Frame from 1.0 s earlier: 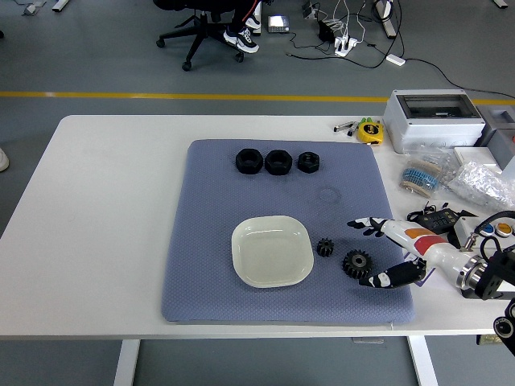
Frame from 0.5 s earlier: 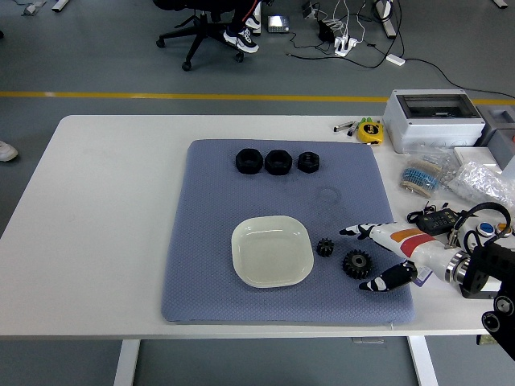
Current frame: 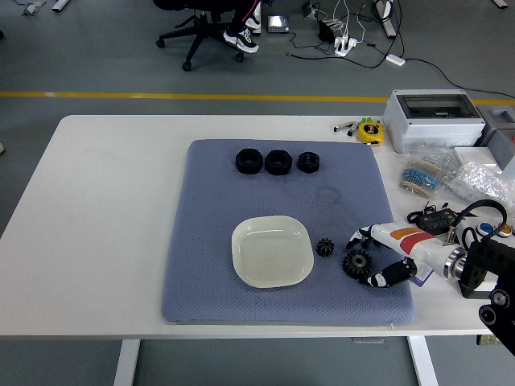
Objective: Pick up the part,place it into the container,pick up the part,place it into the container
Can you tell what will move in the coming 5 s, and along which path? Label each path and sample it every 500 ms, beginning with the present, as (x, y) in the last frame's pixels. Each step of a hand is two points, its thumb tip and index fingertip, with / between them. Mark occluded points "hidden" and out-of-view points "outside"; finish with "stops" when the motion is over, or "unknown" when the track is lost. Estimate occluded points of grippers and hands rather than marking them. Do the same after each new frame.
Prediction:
large black gear: (357, 264) (358, 262) (349, 249) (311, 237) (277, 248) (282, 265) stops
five-fingered robot hand: (360, 281)/(347, 247) (360, 278)/(351, 248) (351, 265)/(341, 235) (316, 254)/(300, 223) (281, 263)/(259, 229) (282, 273)/(249, 219) (313, 259)/(290, 213) (326, 261)/(311, 225) (328, 258)/(320, 234) (327, 258)/(319, 236) (327, 255)/(319, 238)

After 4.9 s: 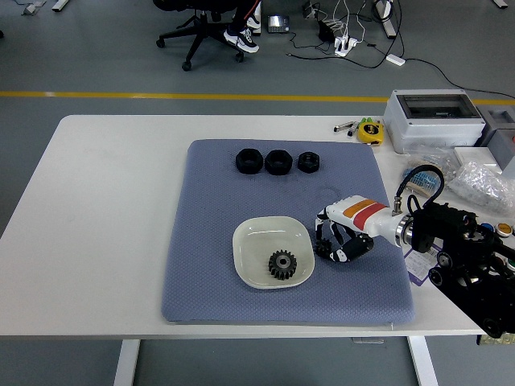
small black gear: (323, 248) (327, 242) (313, 224) (283, 236) (281, 251) (283, 256) (284, 259) stops
five-fingered robot hand: (327, 257)/(319, 240) (329, 250)/(323, 234) (313, 234)/(310, 216) (284, 247)/(279, 228) (280, 261)/(277, 241) (282, 265)/(279, 246) (283, 269)/(280, 250) (282, 273)/(282, 248) (283, 272)/(282, 247) (282, 266)/(281, 241) (280, 249)/(281, 225)

